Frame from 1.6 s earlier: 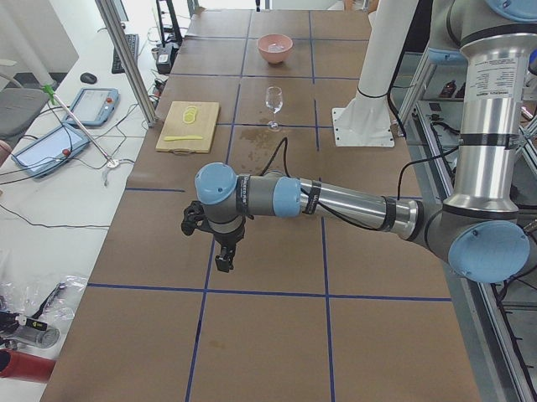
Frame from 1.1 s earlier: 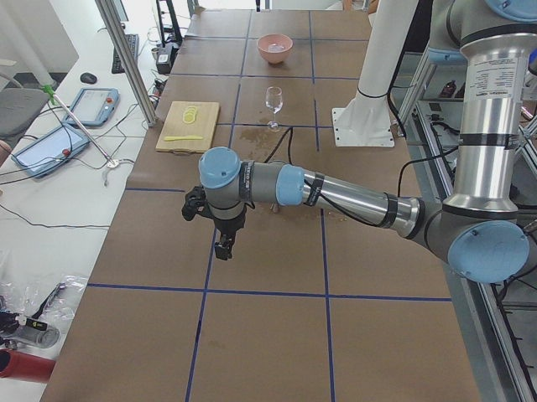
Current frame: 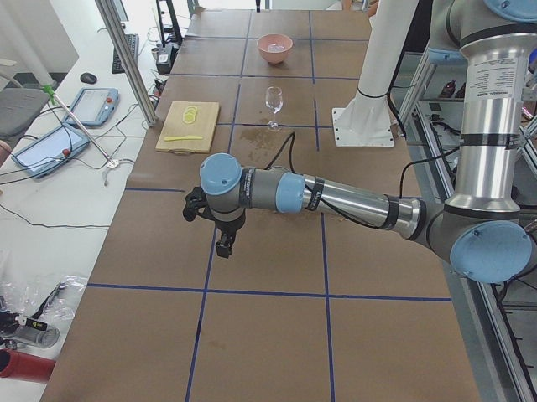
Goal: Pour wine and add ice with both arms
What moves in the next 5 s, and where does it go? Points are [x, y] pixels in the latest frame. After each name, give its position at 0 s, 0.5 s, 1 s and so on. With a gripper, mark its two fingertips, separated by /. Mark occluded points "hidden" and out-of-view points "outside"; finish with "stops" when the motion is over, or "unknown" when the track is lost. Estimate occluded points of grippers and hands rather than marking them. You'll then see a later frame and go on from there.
robot's left gripper: [229, 252]/[239, 224] [223, 225]/[233, 198] [224, 189]/[236, 166] [235, 189]/[245, 168] [256, 196]/[262, 174] [268, 198]/[274, 176] [273, 204]/[278, 184] [275, 202]/[280, 183] [276, 207]/[281, 189] [274, 208]/[278, 190] [271, 208]/[275, 191]

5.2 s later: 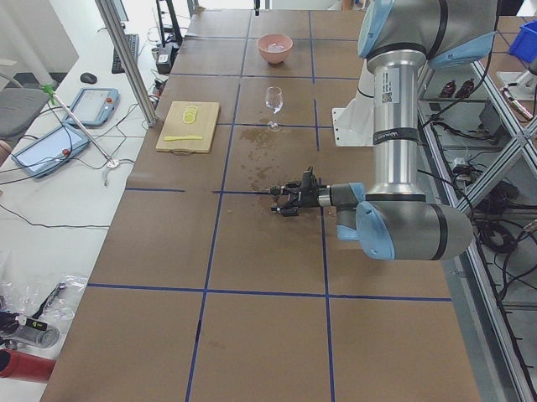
steel jigger: [275, 199] [274, 200] [274, 201] [274, 192] [274, 180] [275, 160] [275, 139] [275, 122] [273, 112] [273, 104] [272, 102]
robot's left gripper: [271, 208]/[274, 192] [271, 209]/[274, 195] [270, 206]/[271, 199] [269, 198]/[271, 194] [270, 185]/[272, 181] [271, 163]/[272, 159] [271, 136]/[273, 134] [269, 123]/[271, 121] [268, 111]/[270, 109] [268, 105]/[269, 105] [268, 102]/[269, 102]

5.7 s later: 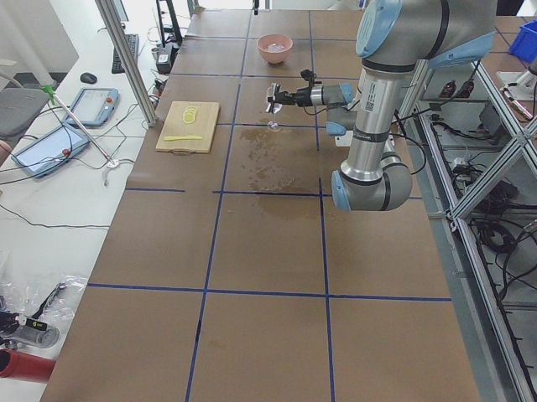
steel jigger: [272, 99] [271, 95] [270, 92] [268, 90] [267, 88] [266, 87] [265, 94] [264, 108] [264, 128] [266, 166] [268, 188]
robot's left gripper: [268, 100]/[270, 102] [267, 96]/[269, 98] [264, 93]/[266, 95] [262, 91]/[264, 95] [262, 89]/[263, 93] [262, 86]/[263, 91] [260, 83]/[261, 88] [258, 97]/[260, 101] [259, 130]/[260, 133] [259, 174]/[261, 176] [263, 194]/[264, 194]

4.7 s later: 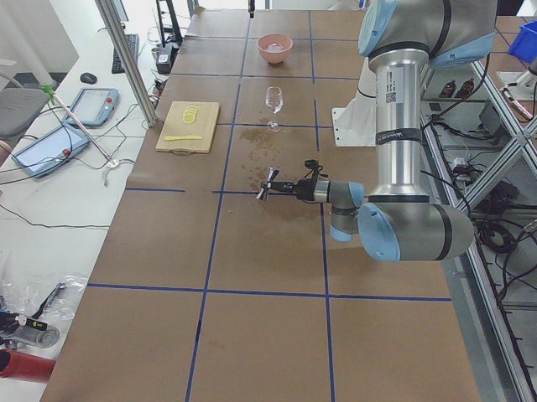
steel jigger: [267, 184] [270, 192] [274, 199] [280, 202] [287, 206] [289, 206] [290, 206] [292, 206] stops
robot's left gripper: [261, 184]/[262, 185] [263, 198]/[265, 197] [267, 201]/[269, 198] [276, 206]/[278, 202] [282, 211]/[284, 207] [285, 210]/[287, 206] [287, 210]/[289, 205] [288, 210]/[290, 206] [289, 211]/[292, 206] [289, 213]/[294, 204] [292, 218]/[303, 202]

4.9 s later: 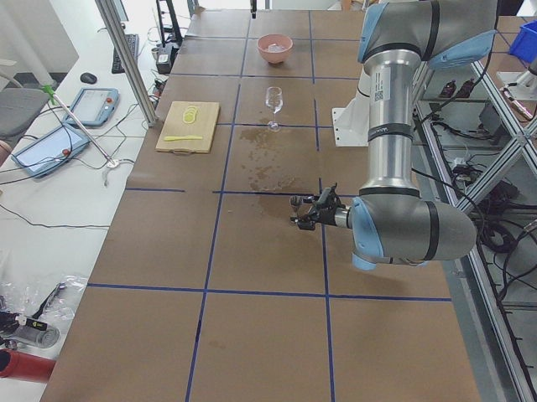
ice cube: [273, 48] [273, 48] [273, 48] [273, 48] [273, 48] [273, 48] [273, 48] [272, 47] [270, 44] [268, 42] [264, 41]
robot's left gripper: [291, 218]/[301, 201] [297, 224]/[310, 209] [306, 241]/[323, 229] [303, 256]/[321, 243] [255, 254]/[274, 240] [219, 246]/[237, 228] [217, 243]/[227, 219] [218, 242]/[227, 217] [218, 242]/[228, 217] [219, 241]/[229, 216] [223, 244]/[233, 219]
robot's right gripper: [255, 20]/[253, 15] [256, 20]/[254, 14] [256, 19]/[255, 14] [256, 18]/[255, 13] [255, 21]/[254, 15] [260, 34]/[259, 28] [269, 45]/[269, 39] [274, 49]/[274, 43] [275, 50]/[275, 46] [274, 47]/[274, 45] [265, 42]/[265, 41]

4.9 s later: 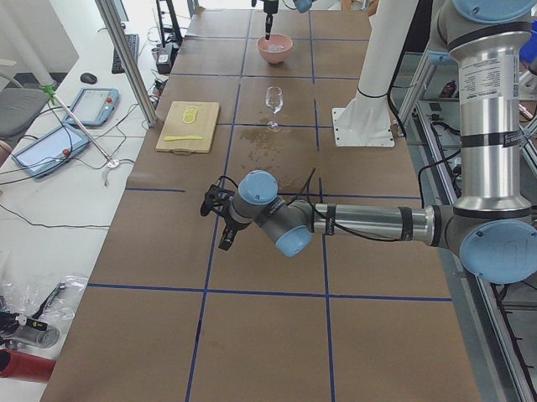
ice cube: [267, 39] [266, 53] [270, 69] [274, 84] [274, 91] [274, 99] [274, 105] stops
robot's left gripper: [222, 243]/[233, 219] [224, 243]/[234, 219] [223, 244]/[233, 219] [223, 243]/[233, 218] [223, 243]/[233, 218] [223, 246]/[233, 220] [224, 246]/[234, 221] [224, 246]/[234, 221] [224, 246]/[238, 223] [228, 254]/[242, 230] [225, 265]/[239, 240]
robot's right gripper: [268, 41]/[268, 40] [262, 54]/[263, 53] [269, 75]/[271, 74] [273, 84]/[275, 83] [272, 85]/[276, 83] [265, 80]/[271, 74] [255, 58]/[257, 50] [253, 31]/[253, 23] [254, 16]/[253, 9] [255, 13]/[253, 5] [256, 12]/[254, 5]

